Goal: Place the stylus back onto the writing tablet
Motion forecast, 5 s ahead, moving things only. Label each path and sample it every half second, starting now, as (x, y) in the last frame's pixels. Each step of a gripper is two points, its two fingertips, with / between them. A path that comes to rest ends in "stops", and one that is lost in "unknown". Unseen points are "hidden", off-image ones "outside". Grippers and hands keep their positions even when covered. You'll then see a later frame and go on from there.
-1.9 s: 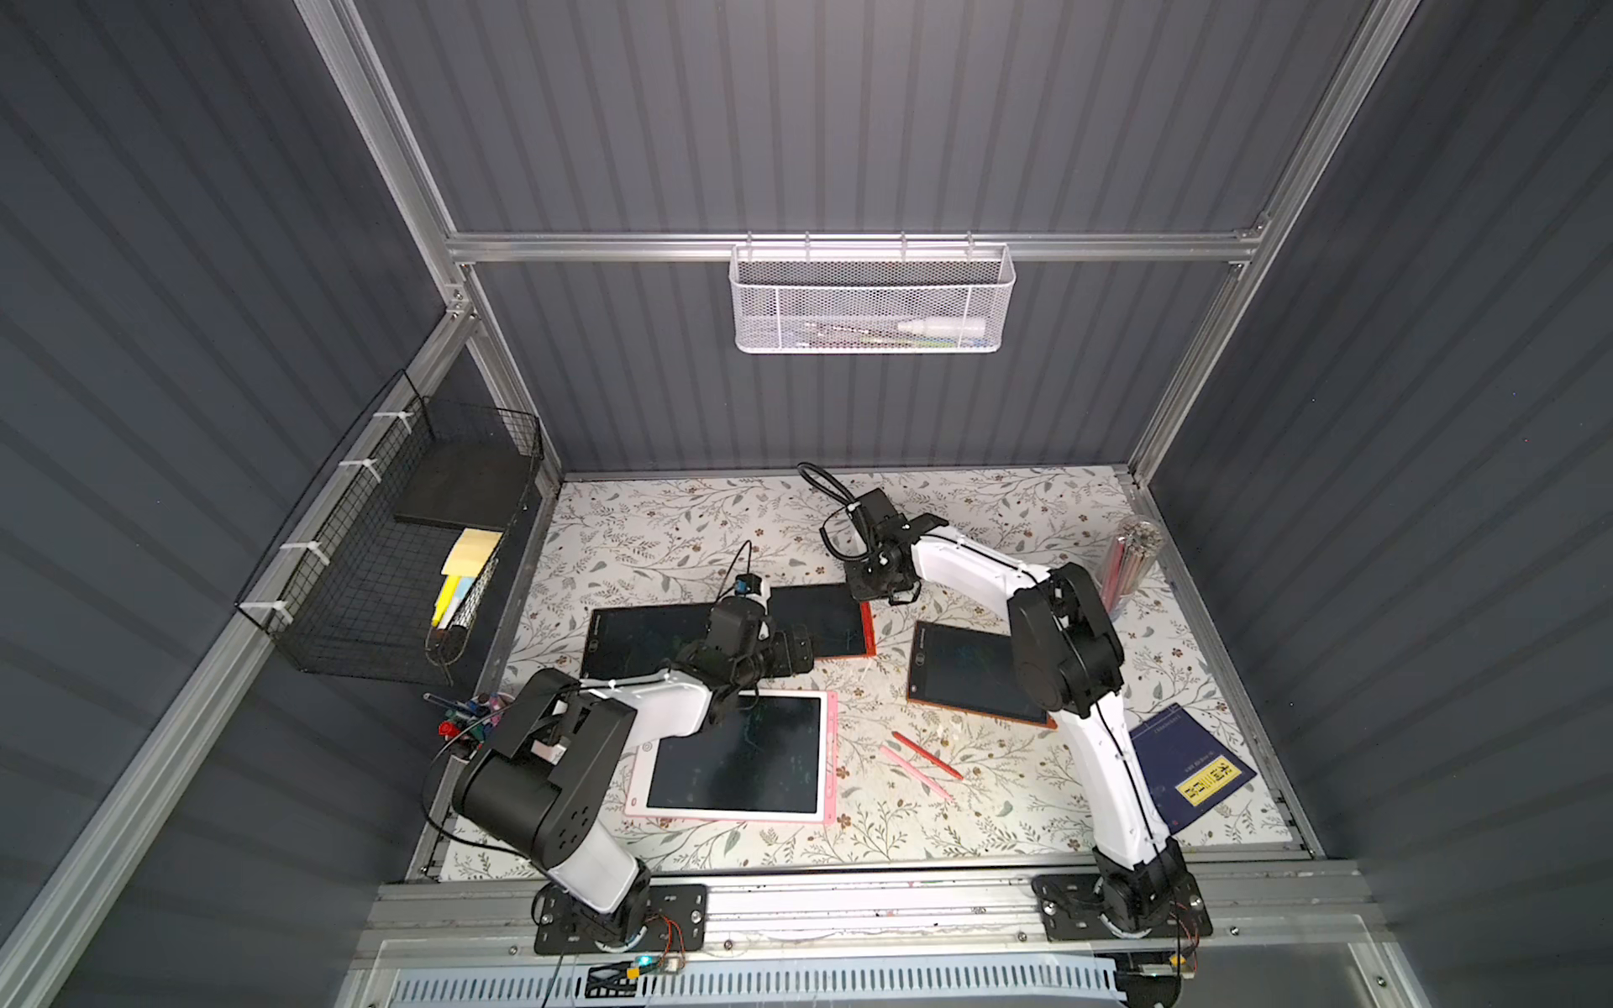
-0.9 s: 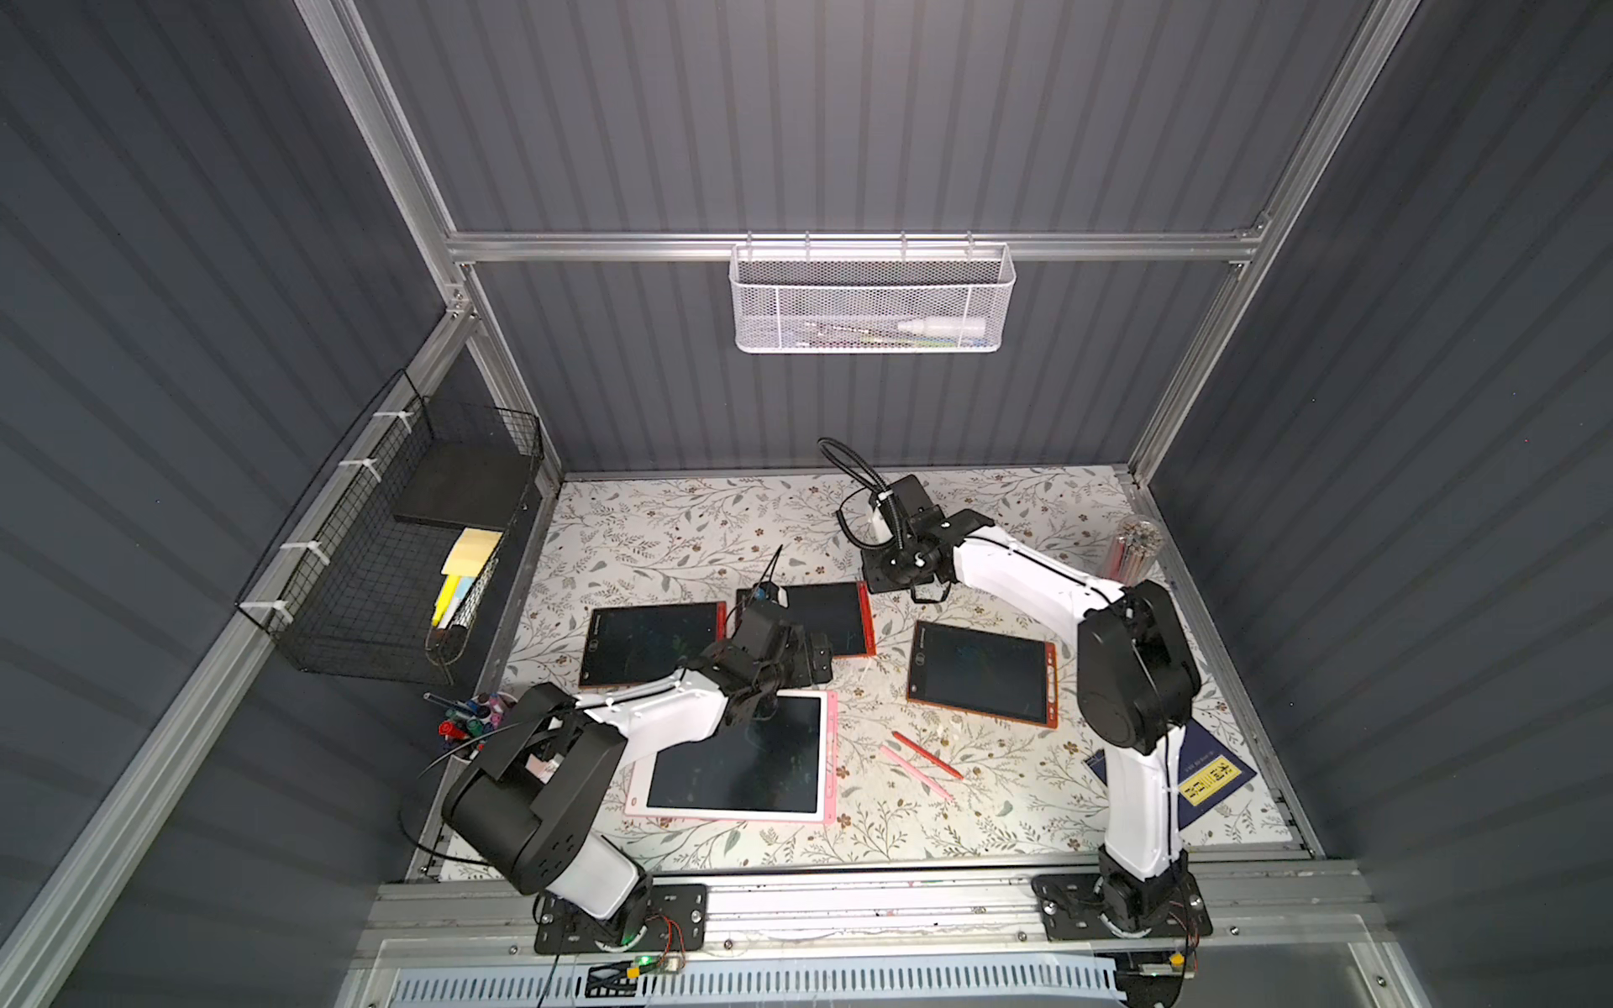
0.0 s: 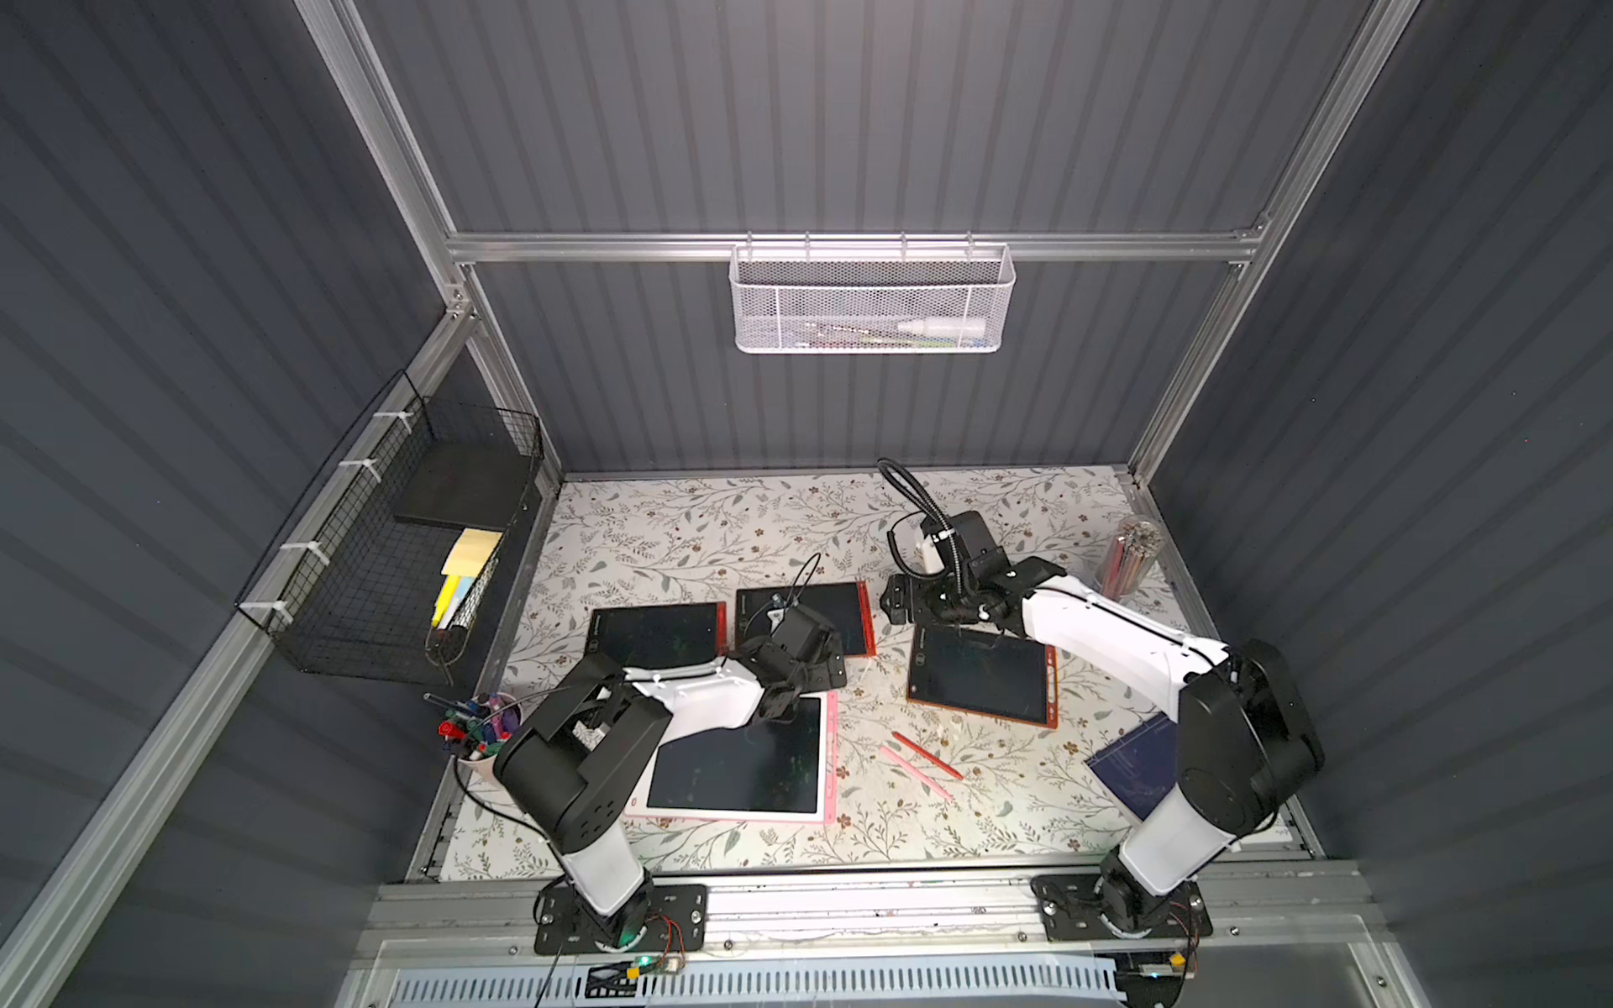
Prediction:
black writing tablet with red edge: (806, 620) (810, 612) (812, 607) (815, 603) (825, 571) (817, 532) stops
black writing tablet with red edge: (980, 673) (980, 673) (980, 673) (980, 673) (980, 673) (980, 673) (980, 673) (980, 673) (970, 669) (953, 664) (927, 660)
robot's left gripper: (781, 664)/(837, 657) (788, 649)/(843, 641) (791, 647)/(847, 647) (794, 641)/(849, 642) (806, 610)/(859, 611) (786, 562)/(836, 559) (771, 580)/(823, 580) (803, 541)/(856, 553) (816, 532)/(867, 553) stops
robot's right gripper: (883, 603)/(930, 602) (897, 602)/(950, 605) (900, 603)/(952, 607) (904, 600)/(956, 606) (925, 604)/(977, 612) (950, 612)/(1003, 624) (960, 642)/(1009, 653) (1005, 660)/(1062, 679) (1013, 663)/(1065, 690) (1001, 651)/(1047, 675) (950, 653)/(995, 672)

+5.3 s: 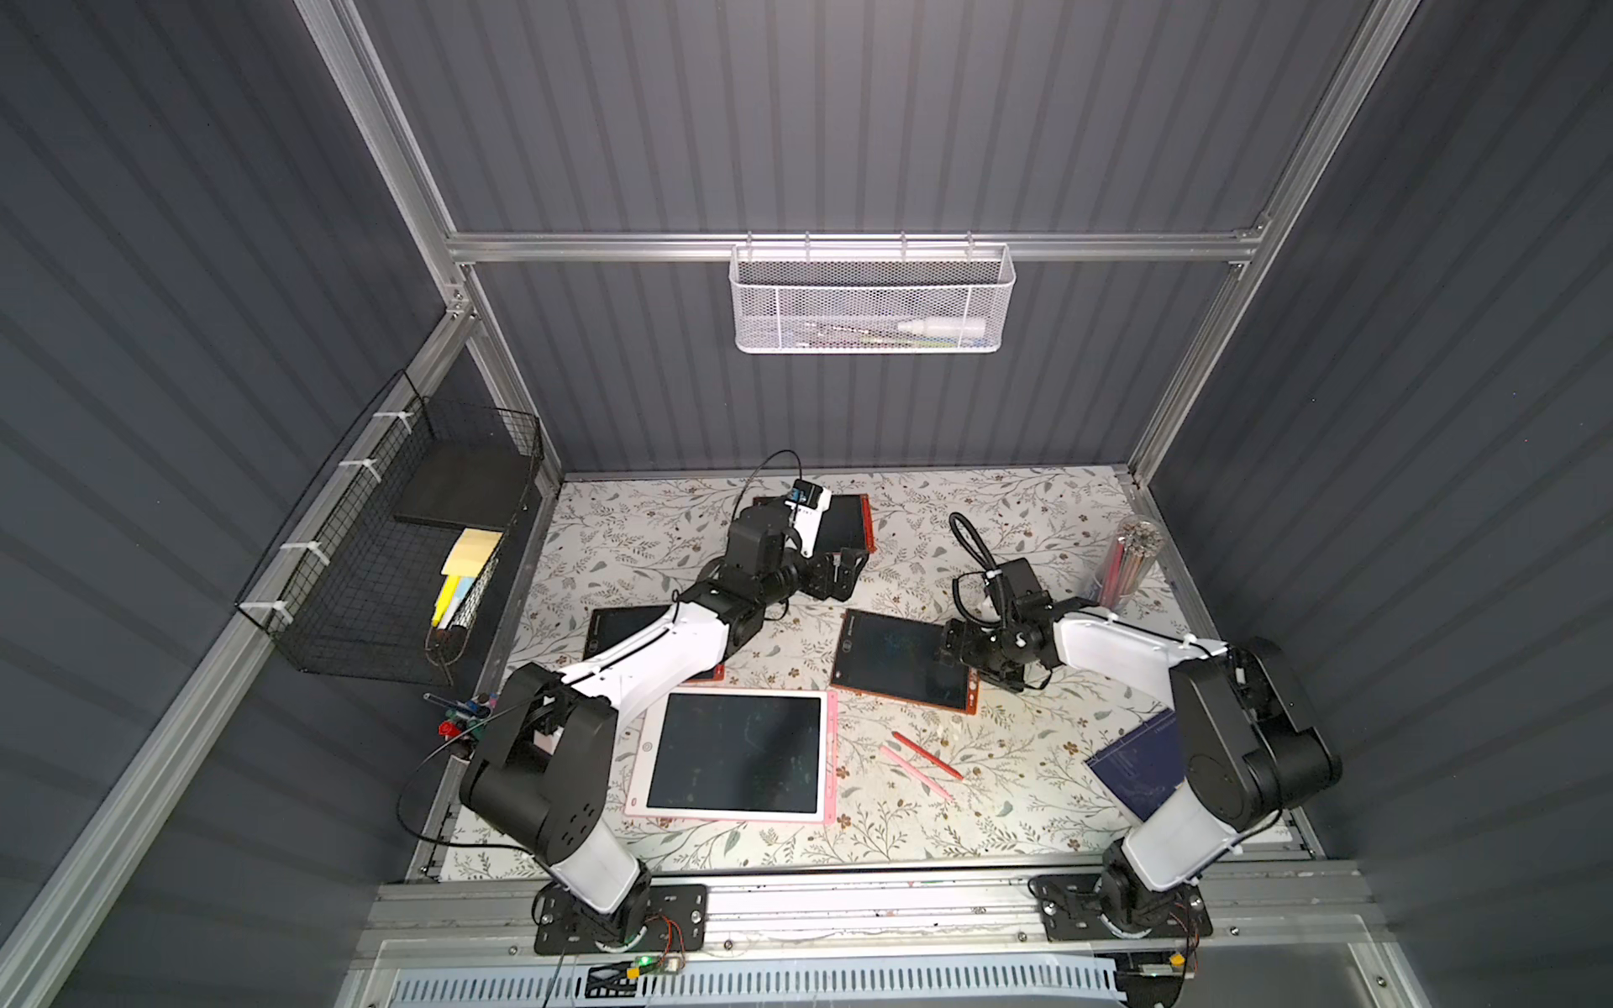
black writing tablet with red edge: (905, 660) (872, 648) (854, 643) stops
robot's left gripper: (815, 533)/(866, 553) (808, 530)/(861, 549) (801, 514)/(856, 533) (793, 510)/(849, 533) (780, 544)/(836, 569) (786, 564)/(839, 590) stops
robot's right gripper: (935, 657)/(980, 674) (896, 629)/(940, 645) (889, 616)/(927, 625) (917, 694)/(944, 689) (910, 736)/(928, 727) (907, 737)/(923, 727) (906, 742)/(921, 732) (905, 750)/(917, 741) (908, 739)/(914, 735) (911, 720)/(917, 718) (928, 706)/(934, 704)

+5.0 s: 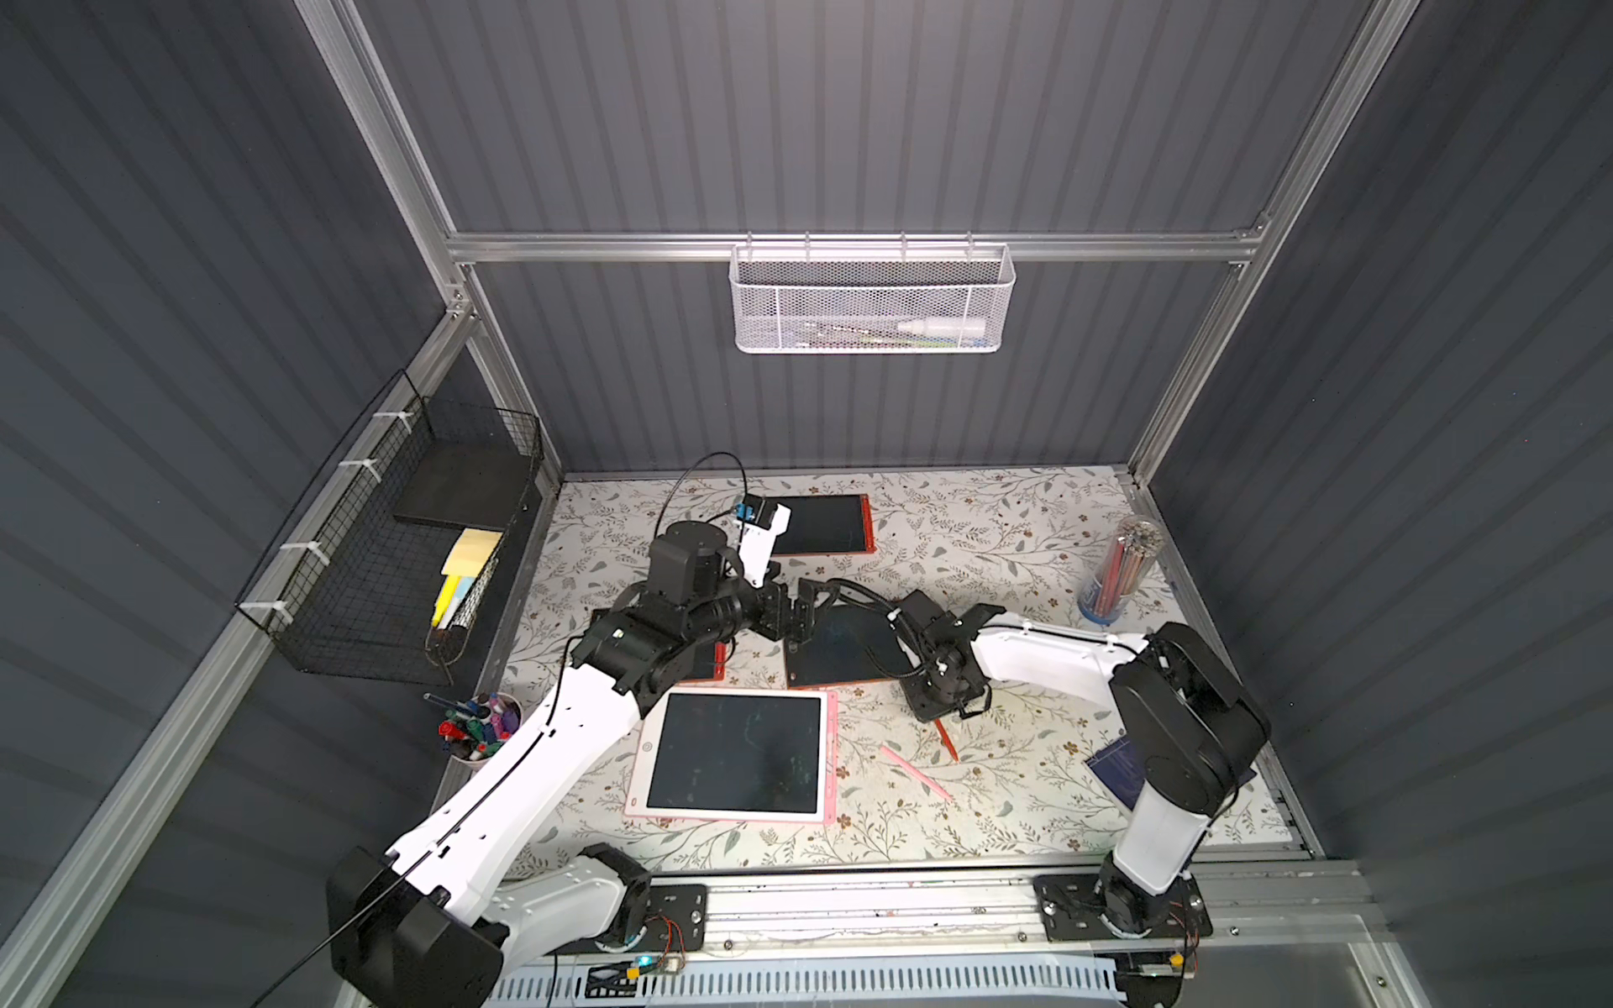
red stylus: (940, 726) (941, 722) (942, 717) (943, 716) (943, 716) (943, 716) (943, 716) (943, 716) (943, 716) (943, 716) (934, 690)
robot's left gripper: (781, 566)/(836, 589) (784, 569)/(838, 592) (790, 556)/(843, 583) (793, 560)/(845, 586) (795, 566)/(846, 593) (801, 570)/(850, 598) (798, 586)/(847, 614) stops
robot's right gripper: (928, 706)/(934, 704) (932, 694)/(938, 692) (929, 663)/(935, 662) (911, 637)/(917, 636) (907, 624)/(913, 624) (933, 680)/(944, 678) (938, 708)/(951, 705) (933, 708)/(946, 704) (931, 702)/(939, 700) (934, 700)/(941, 698) (928, 673)/(935, 671)

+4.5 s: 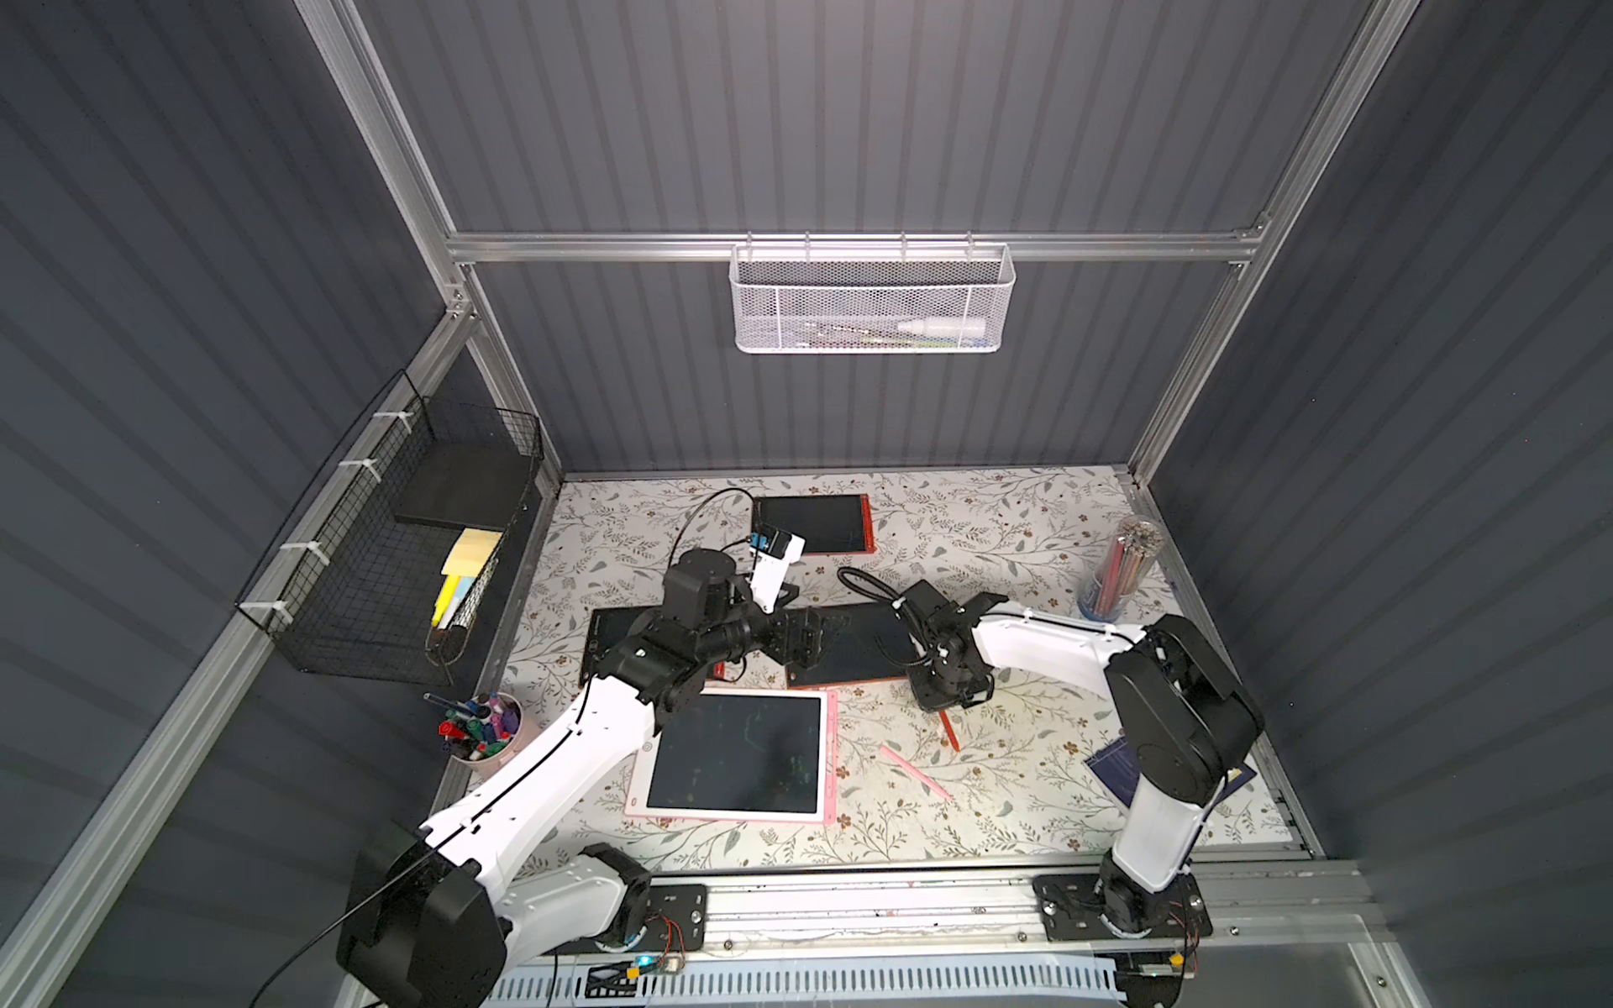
red stylus: (943, 716) (934, 690) (926, 665) (917, 640) stops
robot's right gripper: (934, 700)/(941, 698) (928, 673)/(935, 671) (916, 636)/(923, 634) (910, 627)/(917, 626) (909, 617)/(917, 616) (914, 621)/(919, 621) (918, 627)/(920, 626) (921, 625)/(922, 625) (921, 642)/(923, 642) stops

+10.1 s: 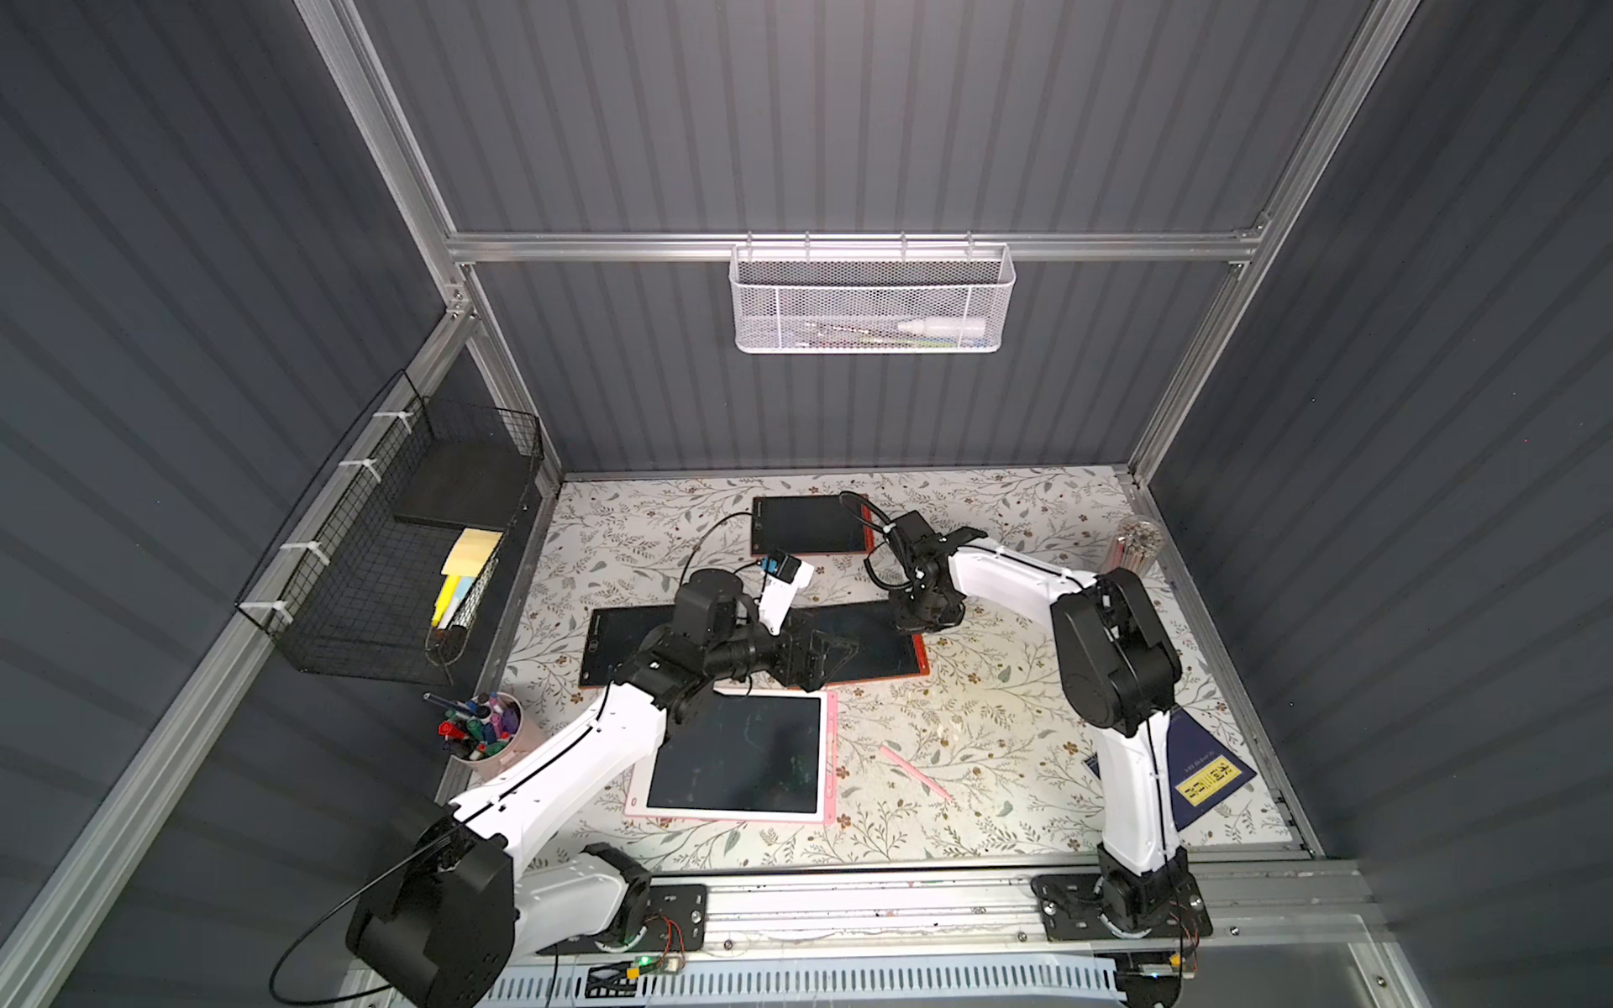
robot's left gripper: (814, 617)/(855, 645) (815, 617)/(856, 646) (815, 614)/(855, 643) (811, 609)/(853, 640) (811, 609)/(852, 639) (811, 609)/(852, 639) (797, 605)/(844, 627) (771, 600)/(827, 610) (782, 635)/(840, 645) (780, 656)/(837, 669) (787, 664)/(842, 681)
robot's right gripper: (913, 628)/(915, 628) (911, 626)/(915, 625) (914, 629)/(918, 628) (916, 633)/(919, 632) (919, 630)/(923, 629) (918, 630)/(922, 629) (924, 636)/(929, 635) (941, 662)/(969, 660) (938, 683)/(992, 680) (942, 694)/(997, 692) (946, 694)/(1000, 691)

